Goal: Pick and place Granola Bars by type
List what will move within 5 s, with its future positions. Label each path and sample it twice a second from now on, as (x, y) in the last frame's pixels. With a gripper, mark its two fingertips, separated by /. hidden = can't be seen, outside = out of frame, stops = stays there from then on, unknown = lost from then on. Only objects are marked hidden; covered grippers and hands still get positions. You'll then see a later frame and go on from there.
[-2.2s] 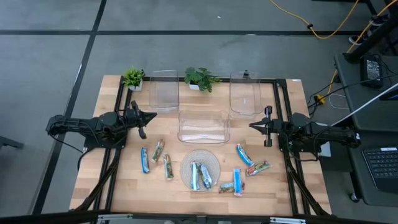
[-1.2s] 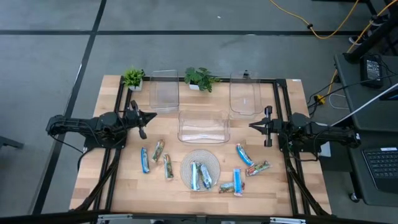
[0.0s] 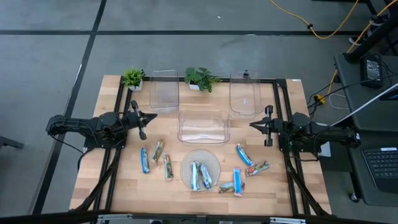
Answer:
blue granola bar: (145, 160) (145, 160) (145, 160) (145, 160) hidden hidden hidden hidden hidden hidden (152, 169)
robot's left gripper: (157, 115)/(157, 115) (155, 113)/(155, 113) (158, 121)/(158, 121) (148, 132)/(150, 136) (146, 140)/(147, 146) (141, 154)/(138, 159) (148, 160)/(145, 165) (150, 162)/(148, 166) (148, 167)/(147, 169) (151, 170)/(151, 170) (158, 177)/(158, 177)
robot's right gripper: (249, 125)/(250, 124) (251, 124)/(251, 123) (252, 121)/(252, 118) (250, 121)/(251, 112) (249, 125)/(250, 116) stops

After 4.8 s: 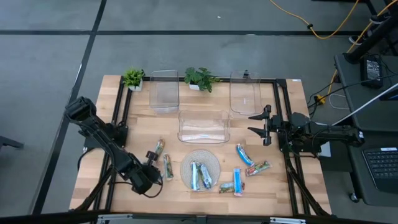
blue granola bar: (147, 165) (159, 176) (159, 166) (161, 159) (165, 156) (169, 152) (172, 150) (175, 146) (177, 141) (180, 140) (182, 141)
robot's left gripper: (155, 175)/(155, 175) (161, 179)/(161, 179) (158, 167)/(158, 167) (160, 161)/(160, 161) (167, 154)/(167, 154) (171, 151)/(171, 151) (171, 151)/(171, 151) (174, 147)/(174, 147) (177, 141)/(177, 141) (180, 139)/(180, 139) (182, 142)/(182, 142)
robot's right gripper: (248, 127)/(248, 118) (248, 127)/(248, 118) (248, 126)/(249, 117) (249, 124)/(250, 114) (250, 121)/(251, 111) (237, 125)/(236, 114) (211, 135)/(209, 120) (191, 146)/(186, 128) (186, 151)/(180, 133) (186, 150)/(181, 136) (184, 146)/(182, 140)

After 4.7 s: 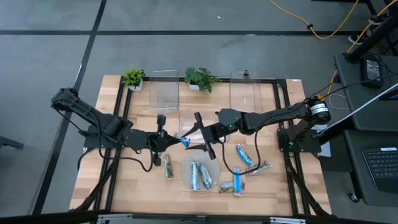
blue granola bar: (182, 140) (182, 142) (189, 141) (203, 134) (224, 109) (242, 86) hidden (243, 93) (242, 97) stops
robot's left gripper: (181, 140)/(181, 140) (182, 142)/(182, 142) (177, 139)/(177, 142) (171, 142)/(171, 146) (173, 146)/(173, 149) (175, 148)/(175, 152) (175, 154)/(175, 157) (176, 157)/(176, 160) stops
robot's right gripper: (185, 149)/(181, 138) (184, 145)/(183, 141) (185, 145)/(184, 143) (202, 135)/(201, 132) (227, 106)/(227, 104) (239, 82)/(240, 80) (244, 84)/(245, 82) (240, 88)/(241, 86) (238, 91)/(240, 90) stops

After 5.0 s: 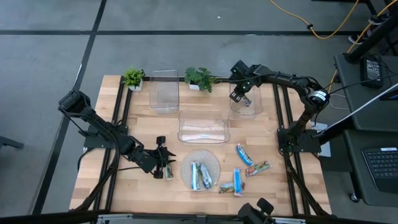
robot's left gripper: (176, 157)/(176, 160) (176, 157)/(176, 160) (176, 158)/(176, 162) (172, 165)/(172, 168) (162, 158)/(162, 162) (161, 152)/(161, 155) (158, 146)/(160, 153) (157, 146)/(160, 155) (159, 147)/(162, 156) (158, 146)/(161, 153) (159, 147)/(160, 150)
robot's right gripper: (237, 93)/(239, 91) (238, 91)/(242, 86) (233, 93)/(235, 88) (218, 119)/(218, 111) (217, 129)/(216, 121) (218, 138)/(217, 130) stops

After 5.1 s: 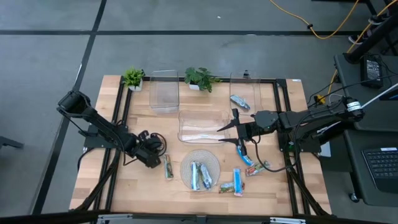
green granola bar: (159, 150) (168, 152) (177, 147) (177, 141) hidden hidden hidden hidden hidden hidden hidden
robot's left gripper: (159, 148)/(161, 151) (169, 154)/(170, 157) (177, 147)/(177, 151) (177, 141)/(178, 145) (168, 108)/(169, 112) (162, 92)/(164, 96) (162, 78)/(165, 80) (167, 78)/(169, 80) (165, 85)/(167, 88) (162, 88)/(165, 90) (163, 88)/(165, 90)

